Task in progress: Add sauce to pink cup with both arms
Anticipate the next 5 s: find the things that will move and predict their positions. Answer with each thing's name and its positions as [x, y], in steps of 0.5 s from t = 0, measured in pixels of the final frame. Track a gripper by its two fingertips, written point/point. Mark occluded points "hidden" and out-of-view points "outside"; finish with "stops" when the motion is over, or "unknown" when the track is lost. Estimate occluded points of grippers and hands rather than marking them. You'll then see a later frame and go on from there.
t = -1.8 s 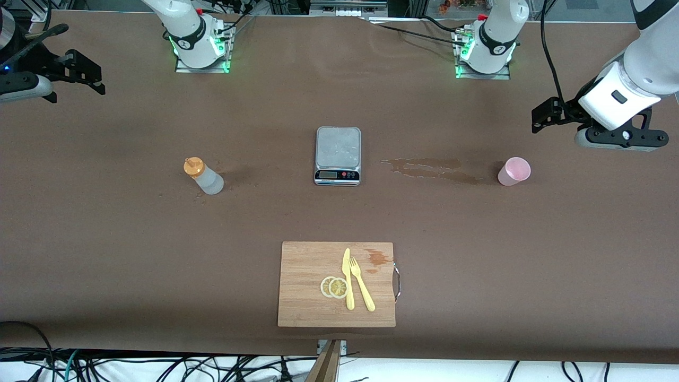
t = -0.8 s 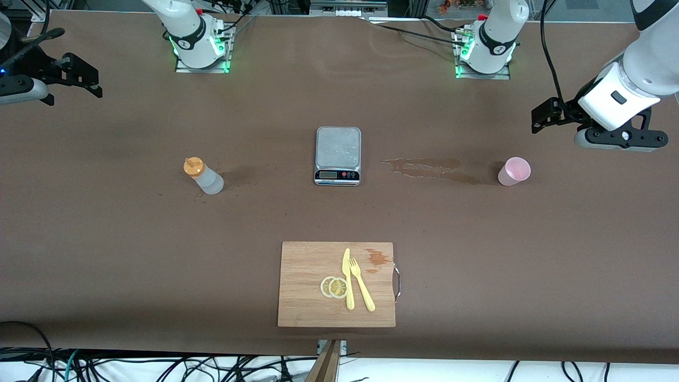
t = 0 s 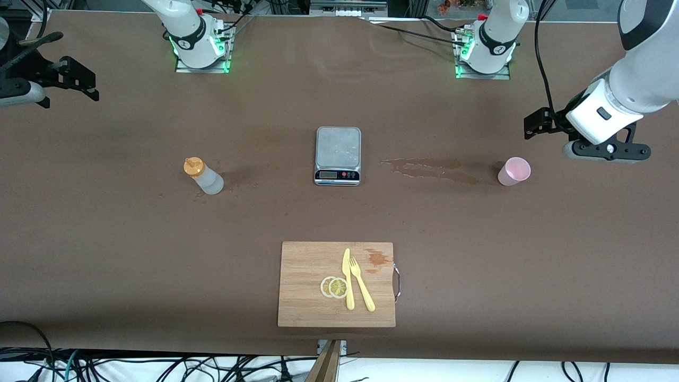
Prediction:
pink cup: [515, 171] [515, 171] [515, 171] [515, 171] [515, 171] [515, 171] [511, 170] [483, 169] [432, 164] [377, 156] [351, 151]
robot's left gripper: [527, 134]/[568, 138] [526, 125]/[565, 127] [524, 151]/[559, 155] [523, 167]/[553, 178] [515, 168]/[543, 179] [517, 169]/[535, 177] [521, 173]/[522, 173] [500, 175]/[501, 175] [439, 162]/[441, 163] [382, 160]/[384, 160] [354, 147]/[356, 147]

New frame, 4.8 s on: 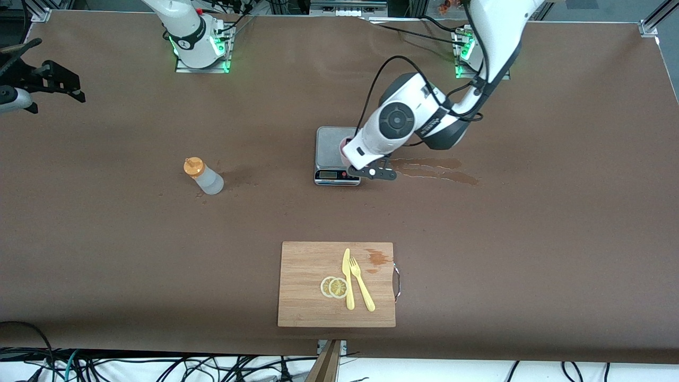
pink cup: [351, 151] hidden hidden [341, 141] stops
robot's left gripper: [362, 151]/[363, 152] [351, 143]/[353, 143] [344, 144]/[358, 147] [341, 129]/[373, 134] [370, 135]/[406, 137] [438, 146]/[478, 151] [525, 142]/[567, 150] [537, 135]/[578, 142] [534, 136]/[575, 144] [528, 135]/[569, 143] [527, 134]/[568, 143]
robot's right gripper: [38, 108]/[82, 98] [50, 103]/[91, 89] [68, 113]/[105, 98] [91, 134]/[123, 114] [129, 157]/[149, 128] [153, 165]/[162, 133] [165, 172]/[169, 142] [184, 175]/[184, 147] [186, 182]/[188, 154] [193, 187]/[194, 159] [210, 190]/[211, 168]

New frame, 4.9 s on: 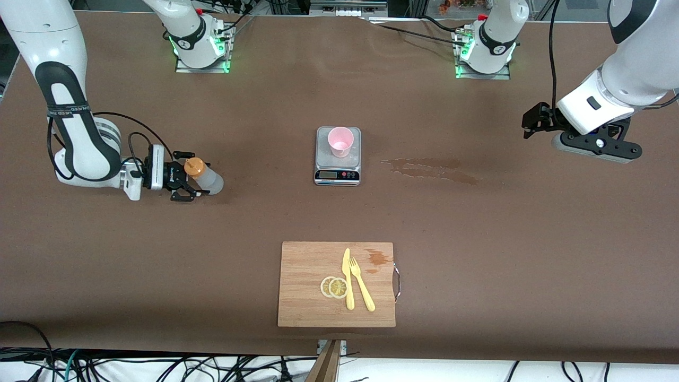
sauce bottle with orange cap: [205, 176] [210, 185] [230, 177] [246, 163] [257, 141] [276, 127] [285, 125] [290, 126] stops
robot's right gripper: [209, 191]/[209, 166] [217, 192]/[217, 178] [229, 190]/[230, 178] [239, 175]/[241, 163] [260, 148]/[262, 136] [277, 136]/[280, 125] [285, 134]/[288, 123] stops

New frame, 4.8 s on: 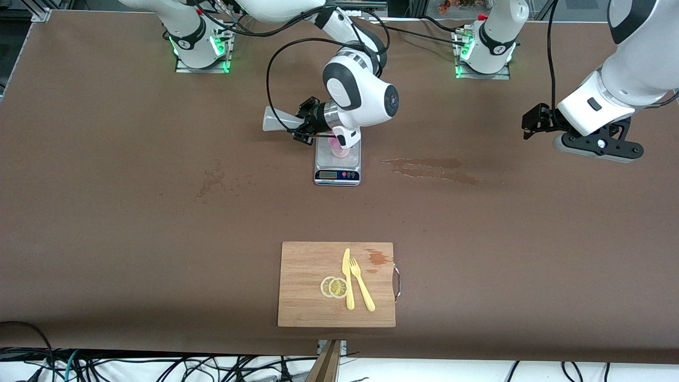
sauce bottle with orange cap: [293, 124] [292, 125] [292, 126] [258, 146] [224, 163] [199, 164] [175, 165] [186, 170] stops
robot's right gripper: [288, 132]/[290, 121] [291, 133]/[294, 122] [294, 135]/[298, 124] [267, 148]/[272, 135] [210, 167]/[212, 153] [167, 169]/[165, 156] [174, 168]/[173, 158] [194, 172]/[193, 163] [193, 178]/[191, 159] [173, 185]/[169, 159] [131, 172]/[127, 141]

